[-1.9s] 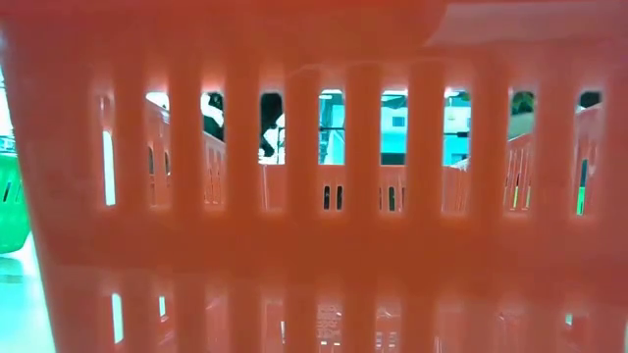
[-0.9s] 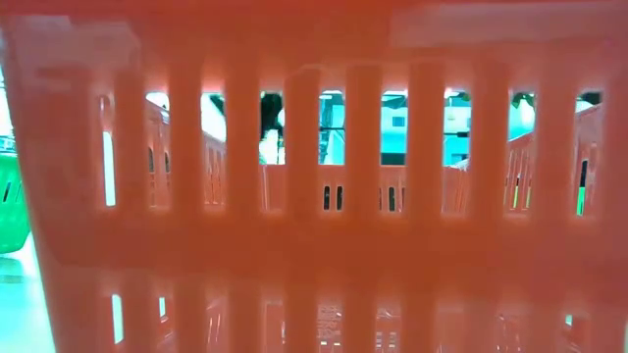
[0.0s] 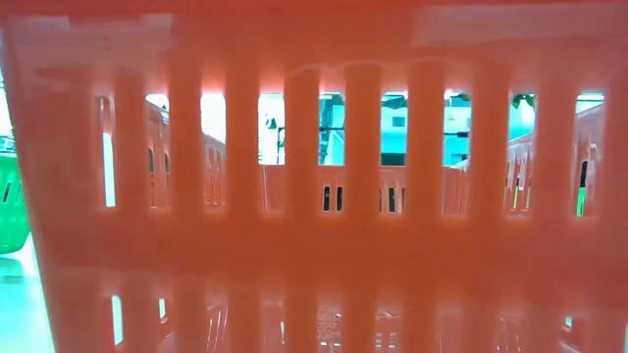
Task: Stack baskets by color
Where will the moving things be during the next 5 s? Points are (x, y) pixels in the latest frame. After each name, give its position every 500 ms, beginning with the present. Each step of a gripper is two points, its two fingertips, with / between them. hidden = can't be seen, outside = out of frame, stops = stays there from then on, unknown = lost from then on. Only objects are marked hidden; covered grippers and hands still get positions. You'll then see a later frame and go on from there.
green plastic basket: hidden hidden (549, 103) (538, 132) (531, 160) (530, 166) (534, 168) (537, 173) (539, 186) (540, 199) (540, 207)
right gripper: outside outside outside outside (574, 135)/(584, 135) (574, 139)/(584, 139) (574, 141)/(584, 141) (571, 145)/(584, 145) (526, 141)/(580, 147) (514, 131)/(564, 136) (522, 131)/(567, 135)

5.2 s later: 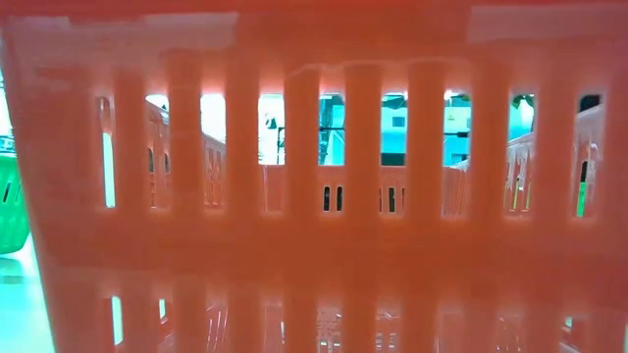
green plastic basket: (540, 207) (540, 207) (540, 207) (517, 208) (487, 209) stops
right gripper: (530, 137)/(579, 142) (550, 145)/(586, 145) (549, 156)/(585, 156) (534, 166)/(567, 166) (520, 172)/(545, 172) outside outside outside outside outside outside

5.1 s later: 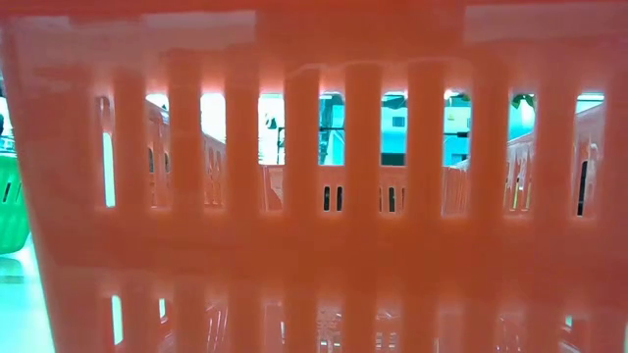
green plastic basket: (10, 204) (10, 204) (10, 204) (10, 204) (9, 206) hidden hidden hidden hidden hidden (2, 233)

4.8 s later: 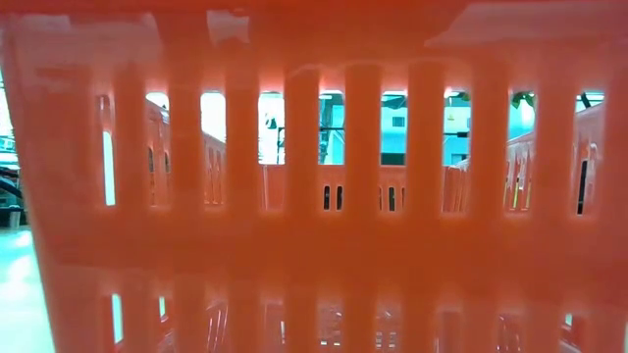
green plastic basket: hidden (4, 225) (12, 191) (12, 191) (12, 191) (12, 191) (12, 191) (39, 178) (74, 93) (245, 101) (417, 109)
left gripper: outside outside outside outside outside outside outside (211, 142)/(228, 142) outside outside (422, 103)/(428, 103)

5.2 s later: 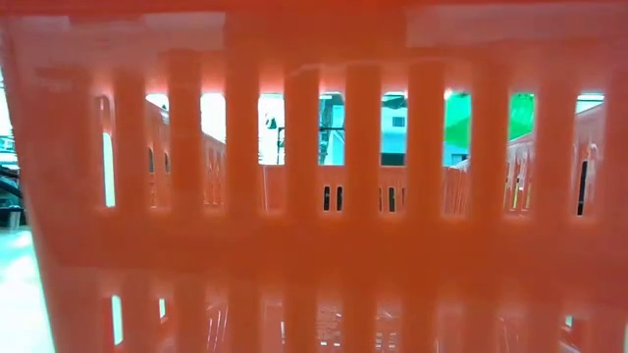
green plastic basket: (486, 113) (475, 142) (467, 164) (473, 174) (482, 190) (486, 202) (487, 205) (487, 205) (487, 205) (487, 205) hidden
left gripper: (422, 103)/(428, 103) (430, 125)/(435, 125) (436, 143)/(442, 143) (438, 153)/(444, 153) (434, 164)/(454, 163) outside outside outside outside outside outside
right gripper: outside outside outside outside outside outside outside outside outside (446, 154)/(505, 157) (459, 156)/(491, 157)

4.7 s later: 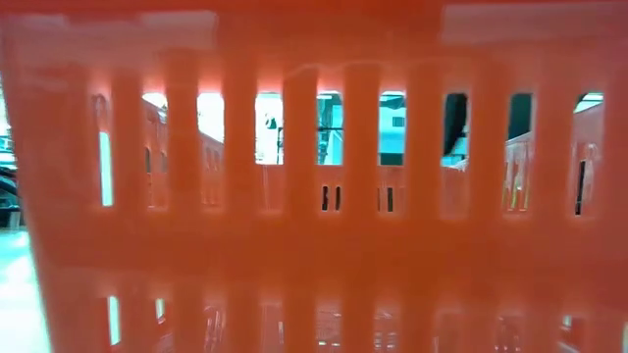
red plastic basket: (341, 178) (358, 178) (352, 178) (350, 178) (416, 158) (309, 85) (204, 98) (192, 133) (205, 172) (216, 194) (216, 194)
right gripper: (446, 154)/(505, 157) (465, 157)/(486, 156) (467, 157)/(481, 156) (451, 147)/(463, 146) (452, 87)/(463, 88) (415, 54)/(423, 58) (255, 98)/(260, 102) (246, 132)/(252, 136) (261, 142)/(272, 146) (275, 112)/(300, 120) outside

